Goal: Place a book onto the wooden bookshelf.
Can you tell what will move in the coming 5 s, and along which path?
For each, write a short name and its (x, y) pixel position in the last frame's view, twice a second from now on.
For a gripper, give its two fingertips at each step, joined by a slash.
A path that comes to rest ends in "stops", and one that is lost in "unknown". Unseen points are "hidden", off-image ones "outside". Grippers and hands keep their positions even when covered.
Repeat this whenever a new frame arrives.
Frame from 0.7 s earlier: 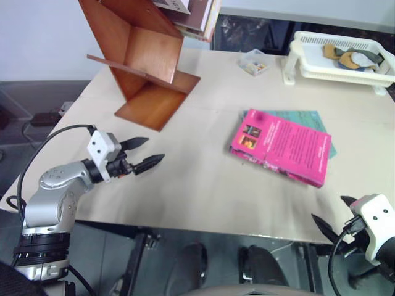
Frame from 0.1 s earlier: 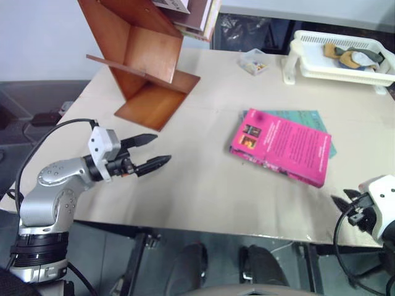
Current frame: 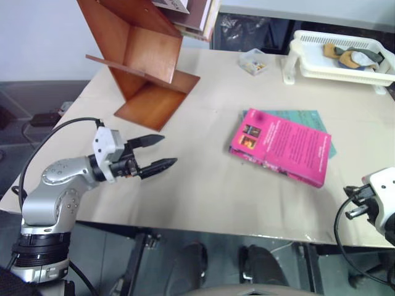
pink book: (281, 146) (273, 140) (265, 134) (265, 134) (264, 136) (264, 136) (265, 136) (265, 136) (266, 136) (266, 136) (261, 120)
left gripper: (165, 137)/(178, 159) (178, 145)/(187, 172) (191, 154)/(196, 186) (206, 155)/(216, 170) (224, 152)/(236, 151) (234, 145)/(245, 135) (235, 148)/(243, 134) (239, 151)/(246, 135) (242, 151)/(248, 136) (244, 152)/(250, 137) (238, 135)/(240, 124)
right gripper: (343, 188)/(348, 186) (315, 170)/(321, 168) (286, 152)/(293, 150) (285, 170)/(304, 158) (283, 184)/(313, 164) (282, 181)/(314, 162) (283, 180)/(315, 160) (281, 183)/(312, 163) (278, 190)/(309, 167) (276, 196)/(305, 171) (274, 189)/(305, 165)

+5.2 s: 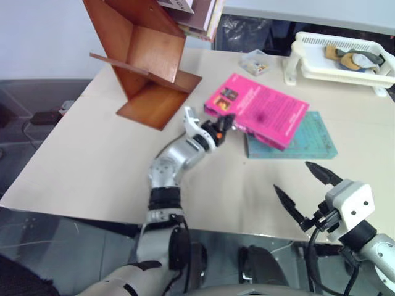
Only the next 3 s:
pink book: (257, 110) (232, 79) (206, 48) (162, 48) (146, 56) (143, 61) (139, 62)
left gripper: (233, 125)/(235, 115) (197, 89)/(198, 75) (161, 52)/(161, 35) (132, 48)/(128, 35) (125, 59)/(121, 39) (130, 69)/(125, 36) (128, 72)/(118, 31)
right gripper: (273, 184)/(305, 162) (266, 178)/(295, 155) (259, 173)/(284, 149) (250, 159)/(275, 134) (245, 142)/(270, 114) (241, 134)/(268, 106) (241, 131)/(268, 102)

